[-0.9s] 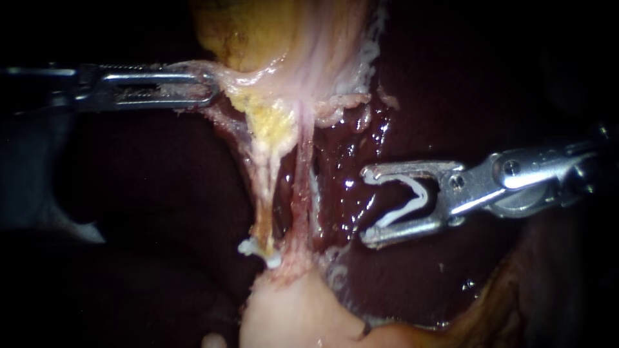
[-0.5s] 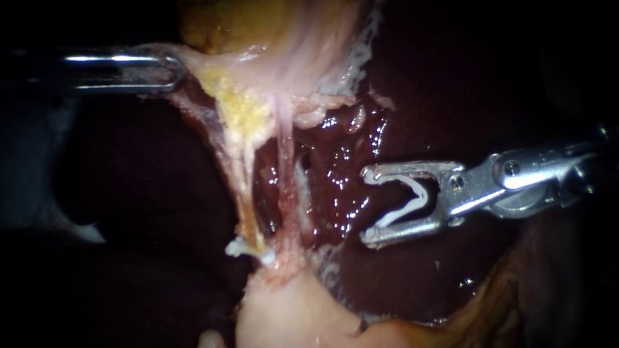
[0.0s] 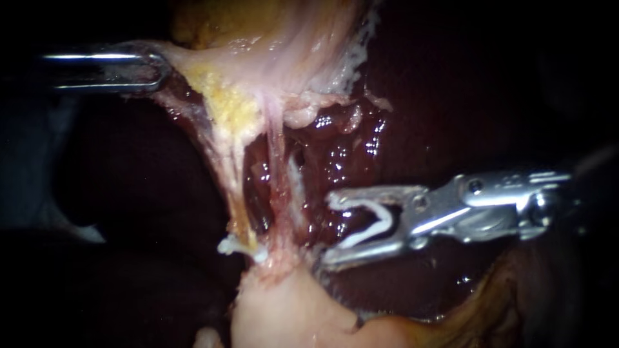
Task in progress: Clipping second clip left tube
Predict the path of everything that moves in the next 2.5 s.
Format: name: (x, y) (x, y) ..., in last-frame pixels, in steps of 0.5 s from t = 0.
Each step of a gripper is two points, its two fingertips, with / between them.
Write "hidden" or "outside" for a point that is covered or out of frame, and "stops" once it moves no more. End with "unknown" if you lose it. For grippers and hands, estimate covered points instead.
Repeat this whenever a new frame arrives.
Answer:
white surgical clip: (367, 222) (324, 225) (282, 227) (244, 235) (228, 265) (219, 283)
closed white clip: (242, 248) (241, 248) (240, 248) (238, 251) (227, 267) (221, 277)
right gripper: (329, 200)/(320, 263) (288, 204)/(282, 264) (248, 208)/(243, 264) (212, 216)/(209, 271) (194, 245)/(190, 300) (184, 262)/(179, 318)

